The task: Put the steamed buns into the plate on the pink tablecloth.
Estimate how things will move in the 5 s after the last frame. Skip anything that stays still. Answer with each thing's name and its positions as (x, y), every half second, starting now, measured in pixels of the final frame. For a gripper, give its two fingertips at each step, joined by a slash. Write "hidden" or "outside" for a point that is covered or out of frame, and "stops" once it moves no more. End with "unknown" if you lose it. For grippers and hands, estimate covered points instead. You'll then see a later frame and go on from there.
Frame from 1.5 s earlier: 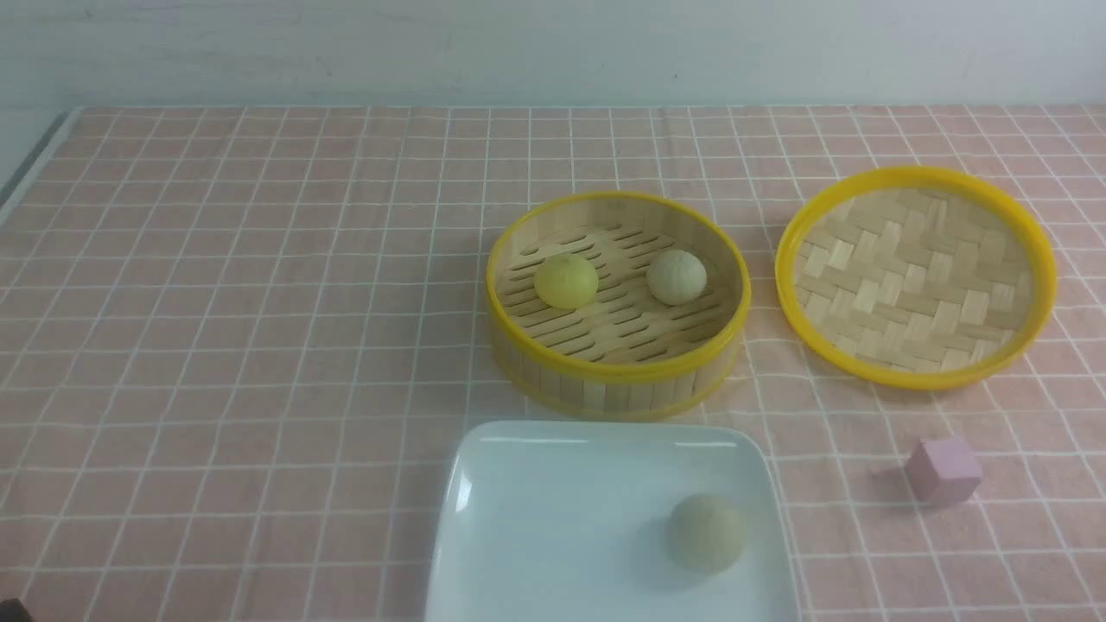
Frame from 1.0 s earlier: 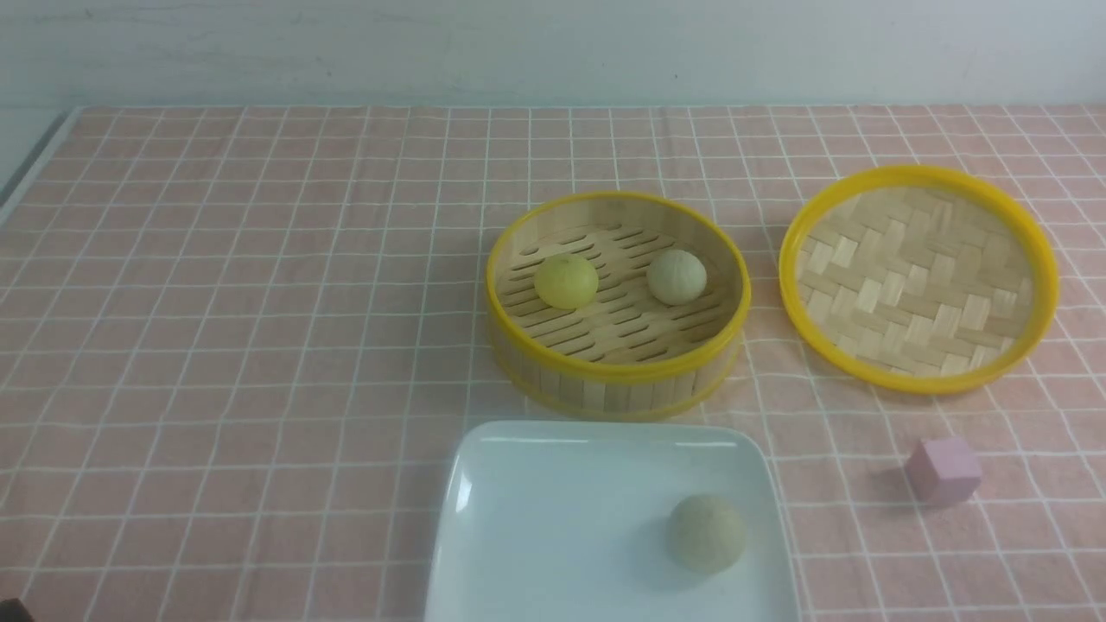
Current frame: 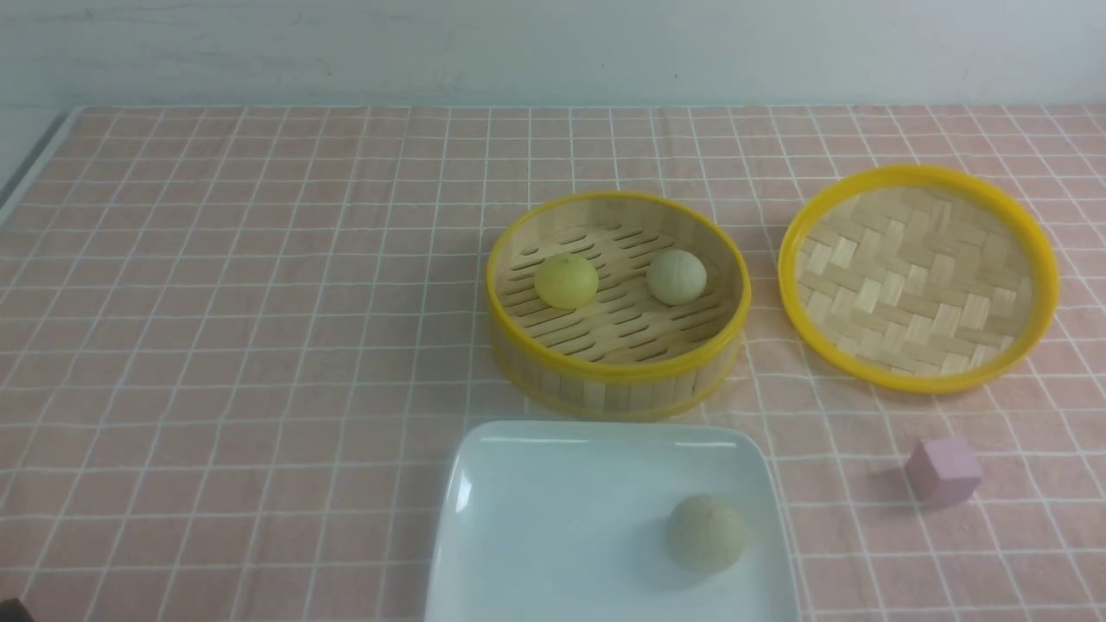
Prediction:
white steamed bun: (677, 276) (677, 276) (677, 276) (677, 276) (677, 276) (677, 276) (681, 286) (672, 355) (610, 537) stops
robot's left gripper: outside/(11, 620) (93, 602)/(84, 569) outside (212, 618)/(212, 618) (321, 566)/(323, 565) (312, 547)/(317, 545) (294, 515)/(301, 511) (288, 521)/(298, 516) (282, 564)/(297, 559) (252, 540)/(280, 530) (410, 400)/(442, 397)
robot's right gripper: outside outside outside (1048, 539)/(1048, 539) (701, 451)/(702, 451) (673, 246)/(700, 241) (669, 277)/(685, 272) (655, 369)/(658, 368) (588, 534)/(614, 517) (754, 410)/(768, 398) (1102, 500)/(1102, 500)

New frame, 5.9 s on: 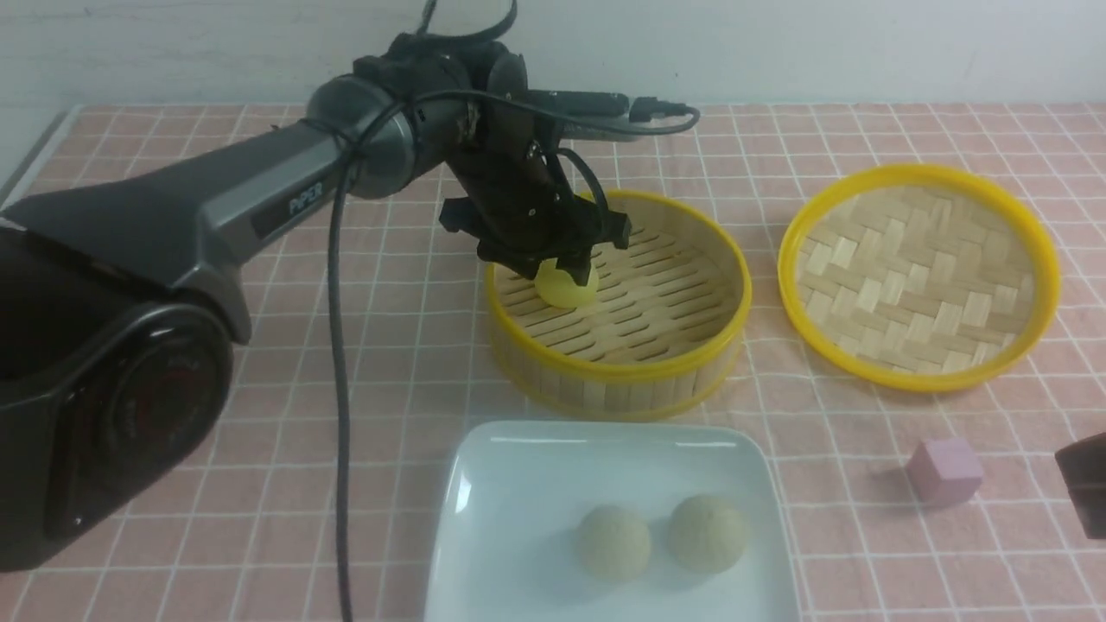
yellow steamed bun: (567, 282) (495, 247) (498, 477) (516, 534) stops
robot's left gripper: (547, 271)/(593, 277) (532, 261)/(535, 262) (484, 456)/(487, 457) (505, 549)/(544, 554) (476, 468)/(551, 483) (474, 467)/(549, 481) (476, 472)/(508, 479) (446, 473)/(446, 473) (432, 448)/(433, 449) (250, 334)/(252, 335) (220, 518)/(221, 518)
robot's right gripper: (1069, 470)/(1073, 469) (1052, 475)/(1058, 473) (1047, 485)/(1057, 482) (1034, 494)/(1045, 490) outside outside outside outside outside outside outside

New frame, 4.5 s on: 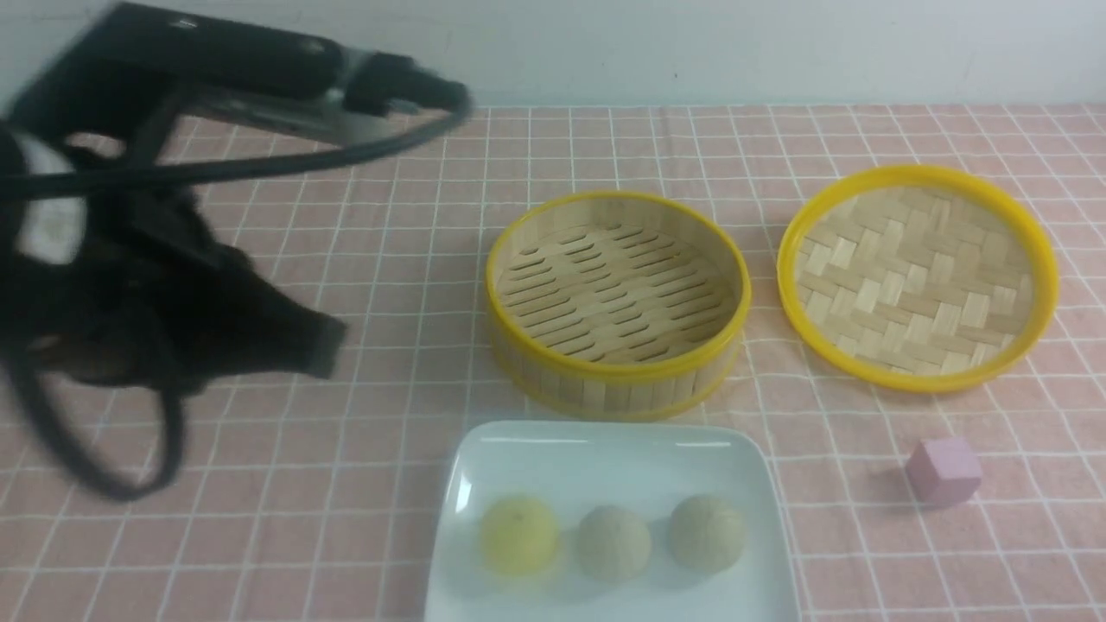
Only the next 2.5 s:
robot's left gripper: (250, 334)/(252, 335) (220, 518)/(221, 518) (252, 560)/(255, 561) (197, 548)/(201, 550) (47, 588)/(55, 588) outside/(55, 620)

